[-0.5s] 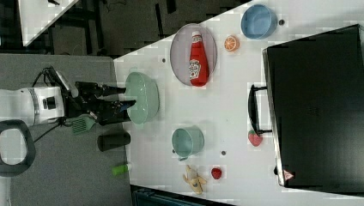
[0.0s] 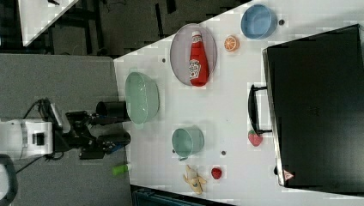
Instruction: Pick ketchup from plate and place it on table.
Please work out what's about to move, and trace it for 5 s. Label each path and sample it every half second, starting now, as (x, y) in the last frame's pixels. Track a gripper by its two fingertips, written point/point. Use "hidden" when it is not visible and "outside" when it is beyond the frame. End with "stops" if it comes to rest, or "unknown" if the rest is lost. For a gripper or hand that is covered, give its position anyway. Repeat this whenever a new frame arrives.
red ketchup bottle: (198, 61) (198, 61) (198, 61) (198, 61) (198, 61) (198, 61) (198, 60) (196, 59) (187, 59) (177, 59) (177, 76)
black robot gripper: (118, 120)/(123, 145) (131, 109)/(141, 128) (144, 99)/(158, 112) (160, 91)/(172, 97) (179, 84)/(183, 85) (196, 73)/(194, 74) (204, 72)/(200, 72) (207, 71)/(201, 71) (197, 73)/(192, 73) (188, 74)/(182, 74) (187, 91)/(181, 93)

